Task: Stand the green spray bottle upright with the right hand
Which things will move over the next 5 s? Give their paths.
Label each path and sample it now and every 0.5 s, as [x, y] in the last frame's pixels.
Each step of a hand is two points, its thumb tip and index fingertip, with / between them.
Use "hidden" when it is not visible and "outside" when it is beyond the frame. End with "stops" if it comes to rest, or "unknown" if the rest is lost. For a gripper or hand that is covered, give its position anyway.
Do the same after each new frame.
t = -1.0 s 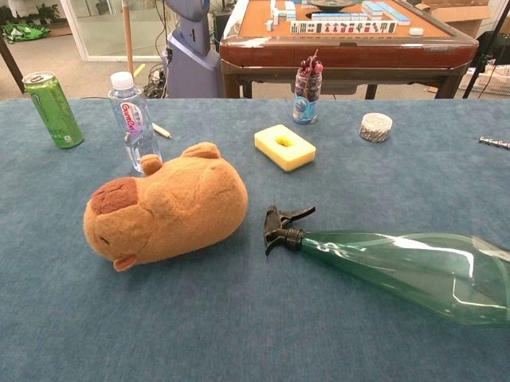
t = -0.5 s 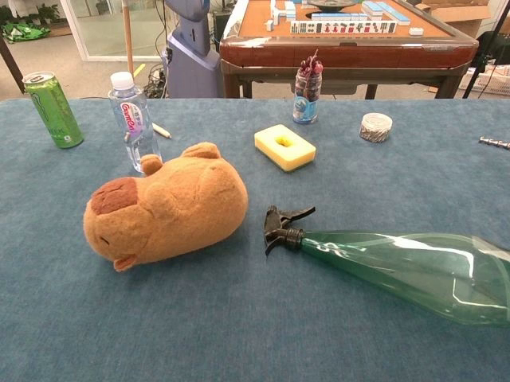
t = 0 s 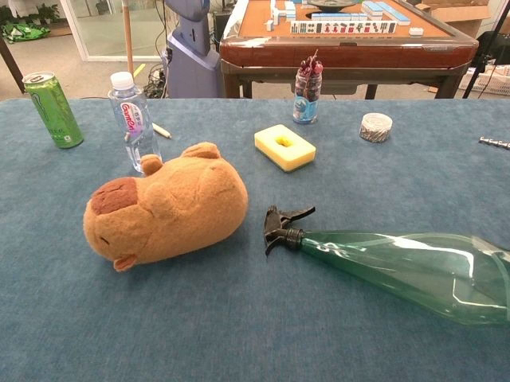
green spray bottle: [414, 267] [414, 267] [406, 256] [393, 231] [393, 227] [395, 233] [396, 235] [396, 235] [392, 226] [376, 208] [399, 166]
right robot hand: outside [508, 306]/[445, 170] [486, 296]/[427, 180] [476, 244]/[429, 152] [459, 221]/[399, 128] [409, 248]/[345, 169] [371, 273]/[314, 215] [360, 278]/[313, 236] [337, 262]/[308, 235] [334, 232]/[309, 202] [360, 160]/[346, 124]

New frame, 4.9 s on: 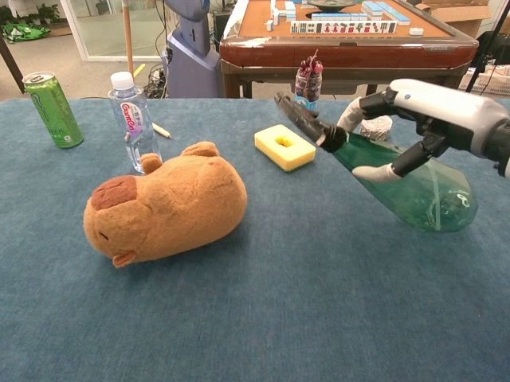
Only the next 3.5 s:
green spray bottle: [397, 172] [409, 143] [359, 131] [363, 133] [373, 137] [388, 138] [379, 134] [379, 134]
right robot hand: [354, 172]/[339, 134] [383, 115]/[373, 86] [386, 85]/[376, 61] [361, 96]/[351, 72] [376, 103]/[365, 78] [398, 111]/[385, 81] [402, 125]/[383, 70] [430, 143]/[410, 70]

